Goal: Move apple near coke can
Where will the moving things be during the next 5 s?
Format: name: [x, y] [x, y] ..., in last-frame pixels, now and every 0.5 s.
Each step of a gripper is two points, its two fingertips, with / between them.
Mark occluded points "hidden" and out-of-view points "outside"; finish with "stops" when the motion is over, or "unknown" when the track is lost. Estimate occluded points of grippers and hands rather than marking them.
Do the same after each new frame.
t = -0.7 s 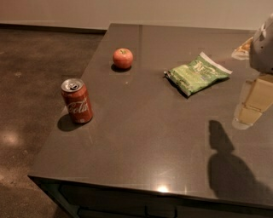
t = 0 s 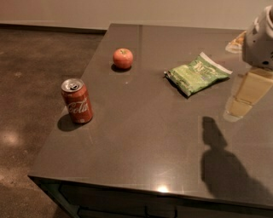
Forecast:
robot gripper: [231, 117]/[229, 48] [204, 100]/[209, 42] [177, 82]/[189, 35] [154, 70]/[171, 33] [140, 69]/[155, 40] [132, 70]/[147, 42] [123, 71]/[139, 44] [120, 70]/[134, 48] [117, 69]/[128, 51] [116, 68]/[125, 53] [119, 69]/[127, 53]

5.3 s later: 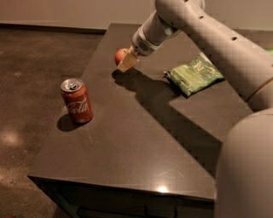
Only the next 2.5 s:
red apple: [125, 59] [125, 68] [119, 83] [112, 94] [105, 106] [102, 109]
robot gripper: [121, 69]/[129, 52] [124, 81]/[127, 59] [120, 98]/[119, 72] [115, 109]/[111, 83] [110, 120]/[103, 93] [107, 124]/[100, 96]

